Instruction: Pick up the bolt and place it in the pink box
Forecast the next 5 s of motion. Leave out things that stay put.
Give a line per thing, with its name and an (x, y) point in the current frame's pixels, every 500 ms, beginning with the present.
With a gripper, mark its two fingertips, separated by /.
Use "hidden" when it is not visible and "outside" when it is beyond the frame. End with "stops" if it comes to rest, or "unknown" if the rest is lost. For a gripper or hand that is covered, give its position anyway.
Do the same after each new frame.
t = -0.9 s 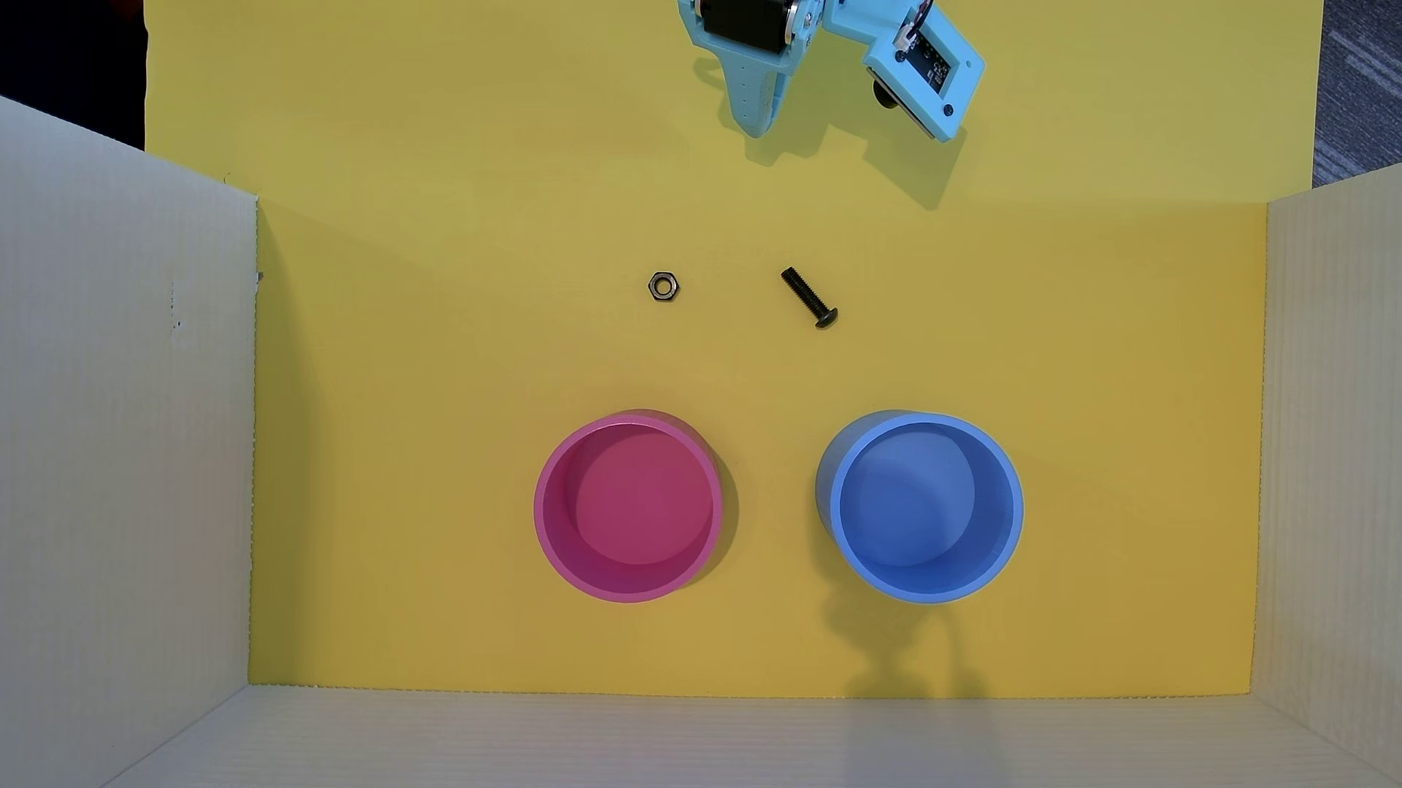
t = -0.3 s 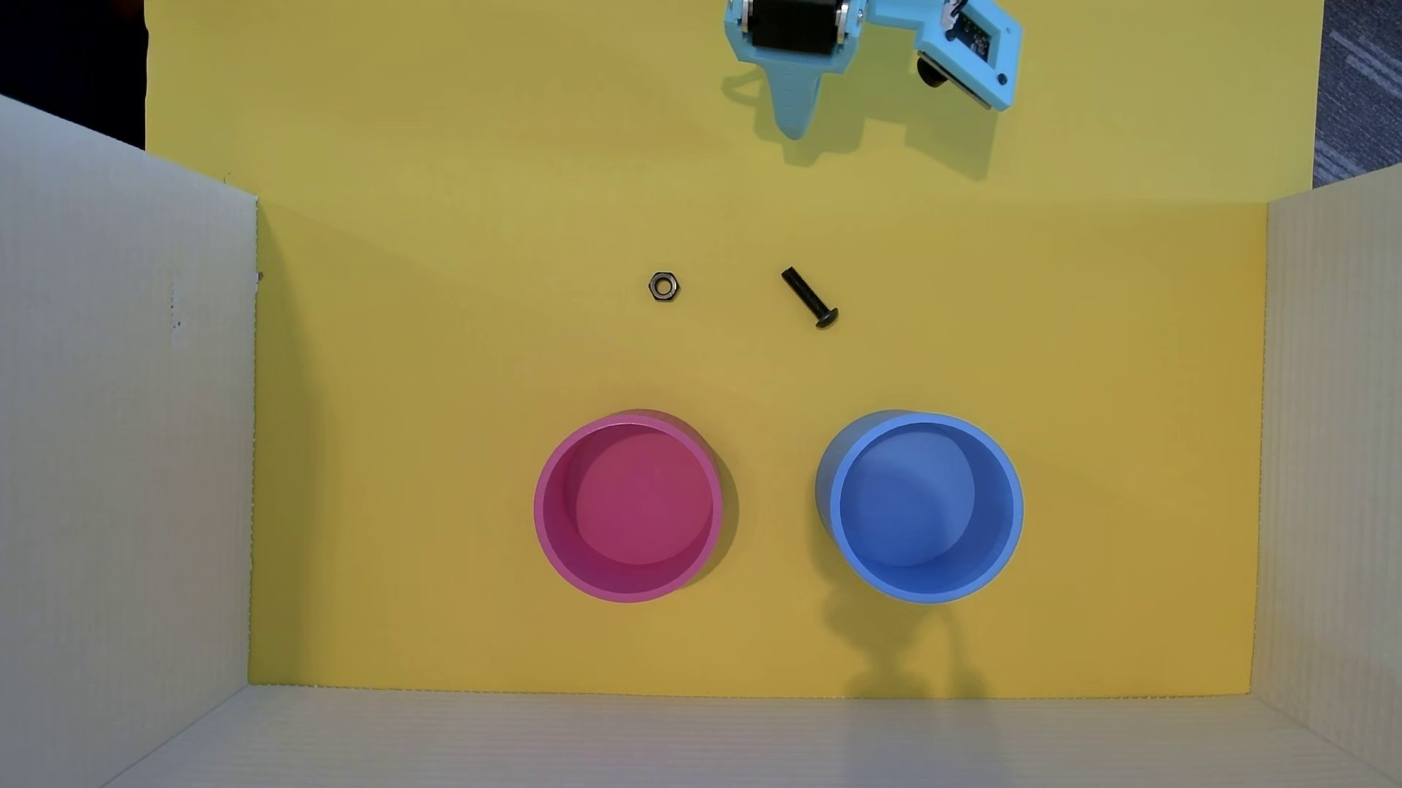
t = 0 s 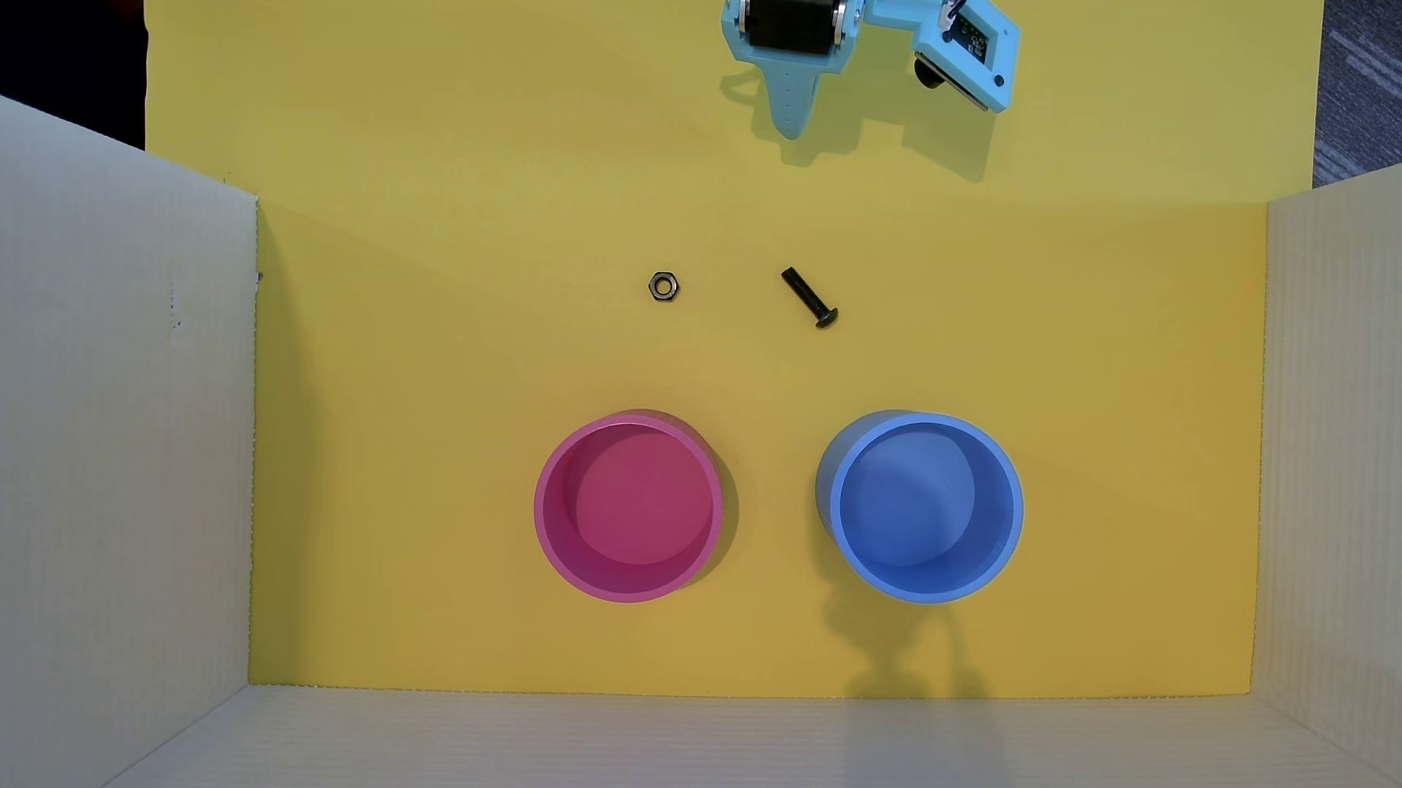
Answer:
black bolt: (810, 298) (810, 298) (810, 298) (810, 298) (810, 298) (810, 298) (810, 298) (810, 298) hidden hidden (712, 390)
gripper: (787, 135)/(787, 135) (783, 136)/(783, 135) (787, 167)/(787, 167) (820, 213)/(820, 213) (840, 260)/(840, 259) (859, 265)/(864, 254) (810, 246)/(838, 198) (806, 261)/(835, 213) (799, 261)/(808, 247) (805, 280)/(808, 276) (699, 375)/(703, 369)

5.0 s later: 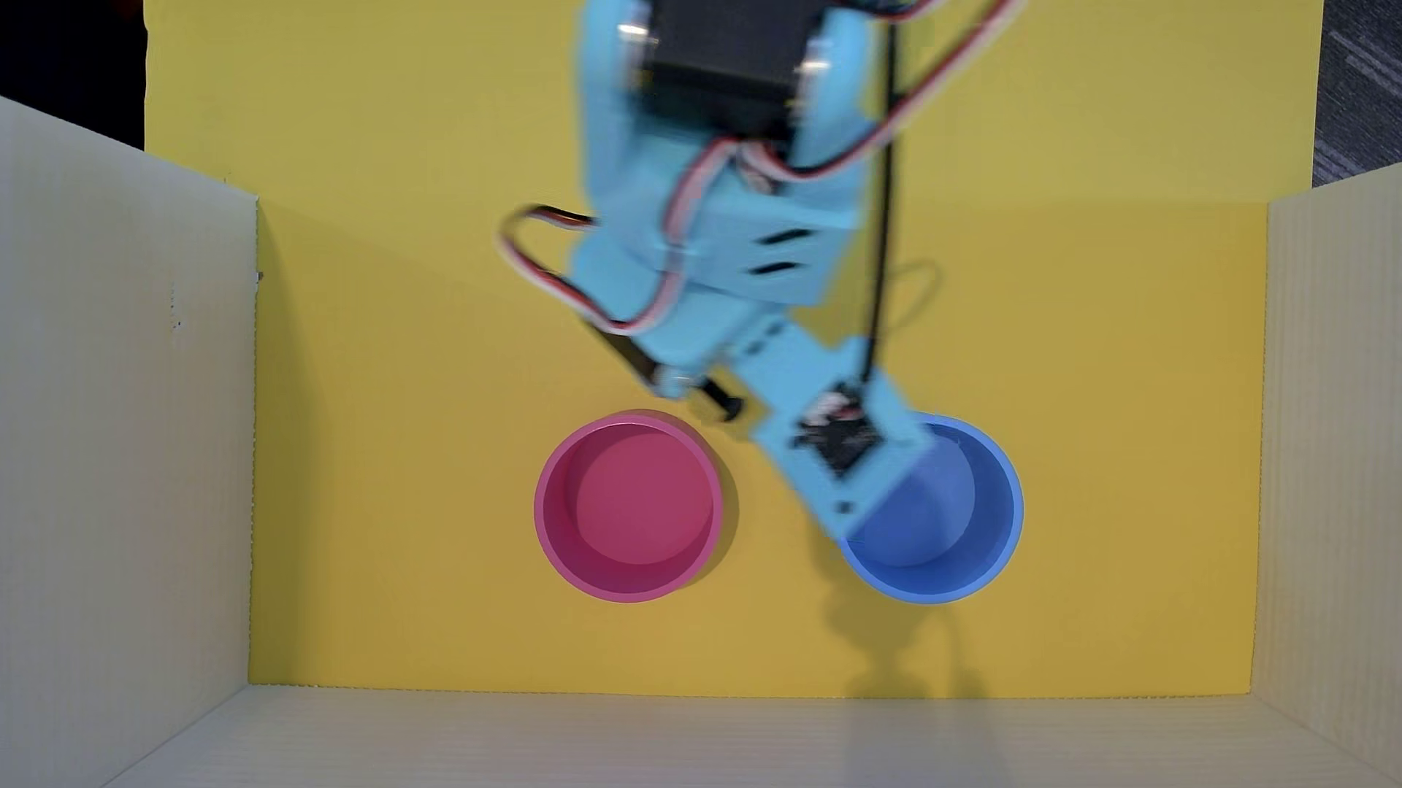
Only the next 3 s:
black bolt: (712, 390) (666, 484) (651, 543) (675, 506) stops
gripper: (699, 375)/(703, 369) (642, 464)/(646, 459) (631, 527)/(654, 496) (660, 427)/(661, 426) (757, 369)/(757, 368) (761, 315)/(761, 315) (819, 259)/(819, 259)

